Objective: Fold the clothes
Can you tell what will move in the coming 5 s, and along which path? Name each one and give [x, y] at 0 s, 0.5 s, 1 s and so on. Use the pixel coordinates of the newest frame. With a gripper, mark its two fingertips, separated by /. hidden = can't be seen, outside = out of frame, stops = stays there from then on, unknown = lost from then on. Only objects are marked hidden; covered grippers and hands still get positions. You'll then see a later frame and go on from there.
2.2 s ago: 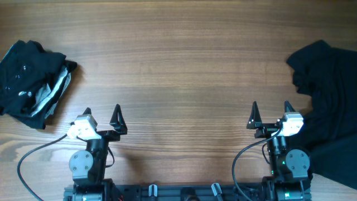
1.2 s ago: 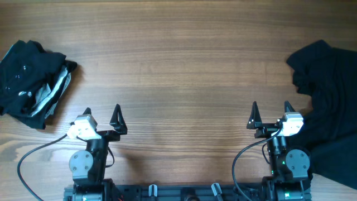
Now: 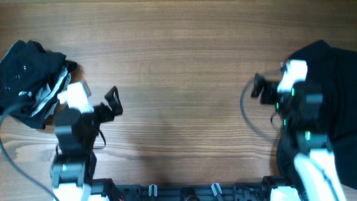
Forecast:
black polo shirt: [334, 116] [334, 116] [311, 111] [272, 103] [260, 102] [251, 100] [251, 100] [251, 100] [251, 100] [216, 92] [184, 86]
robot's left gripper: [87, 94]/[115, 88] [91, 90]/[118, 82] [91, 88]/[117, 81] [89, 81]/[116, 74] [120, 81]/[144, 79] [121, 84]/[145, 82] [121, 84]/[145, 81] [142, 67]/[161, 67] [172, 72]/[182, 74] [161, 60]/[161, 60] [90, 81]/[108, 65]
robot's right gripper: [257, 73]/[287, 76] [307, 65]/[330, 75] [291, 75]/[292, 75] [178, 102]/[195, 88] [248, 87]/[275, 94] [249, 81]/[276, 87] [249, 81]/[276, 87] [249, 72]/[275, 79] [248, 75]/[274, 83] [248, 78]/[274, 87] [249, 90]/[275, 101]

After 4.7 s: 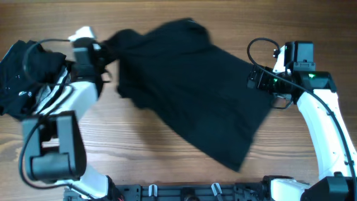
black polo shirt: [192, 87] [178, 85] [178, 85] [182, 83] [187, 81] [192, 79] [196, 74] [200, 70] [203, 65] [208, 72] [212, 78]
robot's left gripper: [108, 45]/[108, 45] [91, 95]/[112, 80] [117, 104]/[134, 96] [126, 112]/[126, 112] [126, 116]/[126, 116] [131, 109]/[132, 109] [152, 104]/[152, 104] [153, 90]/[153, 90] [153, 91]/[153, 91] [152, 85]/[152, 85] [151, 88]/[151, 88]
robot's right gripper: [248, 78]/[274, 87] [243, 100]/[268, 113] [216, 137]/[238, 151] [232, 101]/[251, 115] [253, 79]/[268, 88] [267, 66]/[268, 66] [284, 36]/[306, 48] [243, 109]/[265, 124] [245, 105]/[252, 112] [298, 99]/[298, 99] [309, 114]/[309, 115]

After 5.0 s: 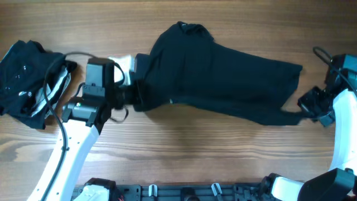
black polo shirt: [212, 78] [213, 81] [214, 84] [215, 87] [213, 84] [213, 84] [197, 85] [192, 85] stops
robot's left gripper: [151, 88]/[151, 88] outside [137, 77]/[138, 77] [160, 115]/[160, 115] [155, 82]/[171, 80] [131, 89]/[145, 83] [104, 104]/[104, 104] [116, 47]/[133, 43] [135, 42]/[150, 40] [148, 61]/[162, 60] [149, 65]/[162, 64]
robot's right gripper: [309, 114]/[309, 115] outside [300, 93]/[300, 94] [313, 111]/[313, 111] [285, 77]/[297, 84] [281, 92]/[297, 102] [281, 94]/[297, 103] [278, 59]/[302, 69] [264, 49]/[282, 56] [260, 46]/[272, 50] [261, 50]/[265, 51]

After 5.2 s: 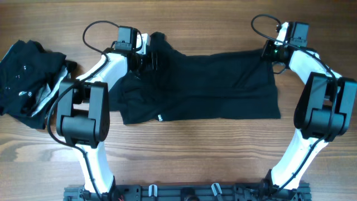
black polo shirt: [192, 85] [198, 80] [198, 80] [199, 80] [200, 81] [201, 81] [201, 81] [201, 81] [201, 81] [201, 82] [200, 92]
robot's left gripper: [149, 65]/[162, 64] [148, 65]/[160, 64] [148, 65]/[160, 64] [148, 65]/[161, 64] [147, 64]/[162, 63] [136, 30]/[153, 30] [157, 42]/[157, 42] [146, 41]/[146, 41] [146, 50]/[146, 50] [149, 55]/[149, 55] [146, 88]/[146, 88]
robot's right gripper: [266, 52]/[266, 52] [270, 52]/[289, 59] [266, 72]/[276, 75] [271, 71]/[271, 72] [284, 69]/[297, 75] [276, 60]/[294, 69] [269, 59]/[286, 67] [274, 38]/[292, 45] [268, 39]/[279, 45] [290, 45]/[290, 45] [302, 81]/[303, 81]

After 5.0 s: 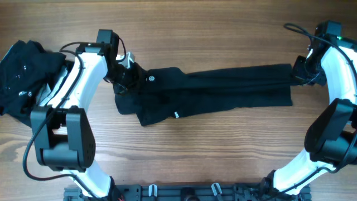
black polo shirt: [200, 93] [200, 93] [201, 93] [201, 93] [201, 93] [200, 93] [197, 94] [189, 94] [181, 95] [168, 94] [151, 93]
robot's left gripper: [146, 88]/[146, 88] [142, 87]/[142, 87] [145, 89]/[158, 85] [151, 95]/[151, 95] [138, 109]/[147, 106] [132, 94]/[145, 90] [127, 91]/[141, 86] [127, 91]/[142, 85] [126, 92]/[142, 85] [123, 101]/[143, 93] [129, 101]/[130, 101]
robot's right gripper: [302, 81]/[303, 81] [297, 87]/[300, 88] [298, 89]/[303, 90] [298, 89]/[303, 90] [289, 85]/[306, 90] [273, 87]/[297, 91] [275, 90]/[276, 90] [237, 79]/[238, 79] [193, 94]/[204, 91] [213, 81]/[231, 77] [219, 78]/[236, 76]

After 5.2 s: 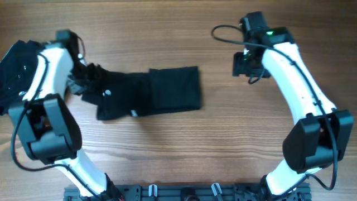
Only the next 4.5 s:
black polo shirt: [145, 92] [166, 90] [175, 88] [175, 87] [153, 73] [51, 72] [29, 76] [31, 80] stops
robot's left gripper: [96, 90]/[96, 90] [179, 75]/[183, 75] [155, 58]/[173, 54] [144, 83]/[161, 75] [154, 72]/[155, 72] [7, 52]/[7, 51] outside [47, 38]/[69, 22] [98, 69]/[128, 65] [94, 103]/[124, 100]
robot's right gripper: [239, 72]/[258, 73] [246, 72]/[265, 73] [231, 76]/[251, 75] [225, 75]/[244, 75] [225, 75]/[244, 75] [225, 75]/[244, 75] [225, 75]/[244, 75] [221, 55]/[245, 58] [246, 65]/[271, 73] [267, 82]/[297, 88]

